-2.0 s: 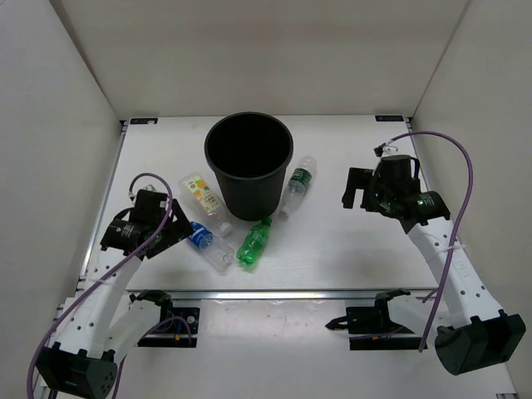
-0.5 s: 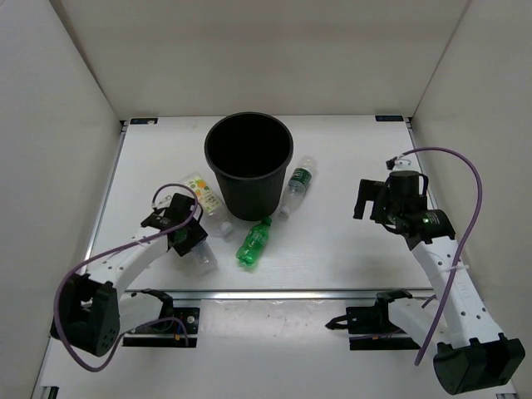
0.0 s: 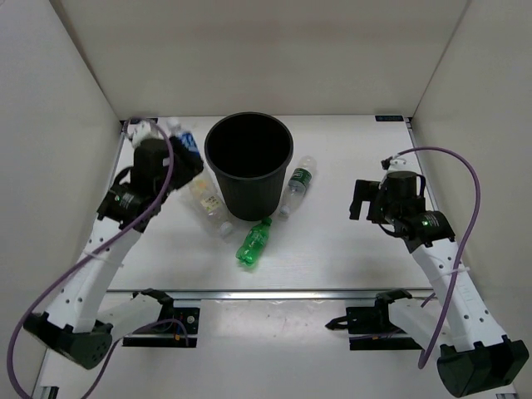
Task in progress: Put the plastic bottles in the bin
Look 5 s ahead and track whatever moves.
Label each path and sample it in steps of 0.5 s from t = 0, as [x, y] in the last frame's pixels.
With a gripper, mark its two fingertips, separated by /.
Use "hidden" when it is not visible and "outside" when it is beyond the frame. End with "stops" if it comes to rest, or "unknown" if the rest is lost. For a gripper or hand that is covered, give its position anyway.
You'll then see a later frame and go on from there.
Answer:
clear bottle with blue label: [187, 148] [223, 146] [248, 155] [261, 175] [250, 175] stops
clear bottle with green label: [298, 185] [298, 185] [298, 185] [298, 185] [301, 186] [316, 175] [305, 115] [264, 146] [263, 156] [269, 160] [270, 168]
robot's left gripper: [185, 170]/[201, 159] [228, 108]/[252, 99] [214, 108]/[245, 99] [151, 203]/[178, 187] [161, 228]/[187, 212] [168, 227]/[193, 212] [180, 229]/[205, 217] [171, 227]/[197, 213] [172, 210]/[193, 192] [179, 190]/[198, 171] [186, 196]/[204, 181]
robot's right gripper: [352, 207]/[385, 210] [346, 190]/[376, 194] [320, 167]/[348, 173] [299, 161]/[325, 166] [299, 173]/[321, 178] [315, 160]/[332, 164] [302, 68]/[328, 67] [252, 106]/[286, 95] [293, 105]/[333, 97] [336, 120]/[376, 119] [364, 122]/[403, 128]

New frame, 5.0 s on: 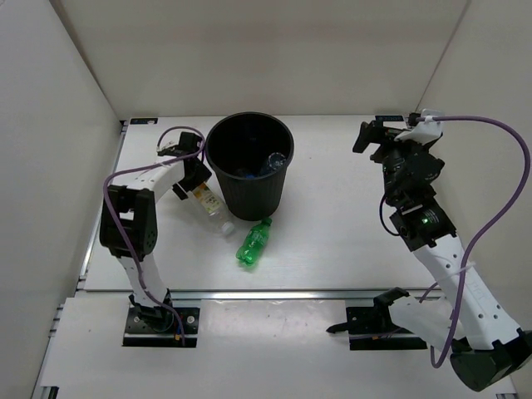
clear bottle with orange fruit label: [209, 204] [188, 170] [219, 91] [256, 142] [260, 151] [260, 152] [257, 148] stops
green plastic bottle: [254, 243] [254, 243] [254, 243] [254, 243] [254, 243] [253, 242] [263, 241] [313, 192] [266, 104] [234, 154] [233, 155]
robot's left gripper: [187, 196]/[203, 182] [157, 153]/[178, 134] [187, 69]/[219, 52] [202, 92]/[236, 82] [125, 186]/[154, 168] [138, 229]/[166, 212] [136, 231]/[165, 215] [146, 220]/[175, 205] [153, 212]/[180, 198] [156, 213]/[183, 199] [154, 216]/[182, 203]
robot's right gripper: [364, 122]/[402, 128] [353, 139]/[391, 142] [343, 158]/[379, 159] [307, 194]/[340, 187] [262, 226]/[293, 221] [246, 236]/[276, 234] [258, 243]/[269, 242] [301, 195]/[320, 196] [255, 112]/[275, 106] [230, 125]/[260, 112] [351, 160]/[386, 165]

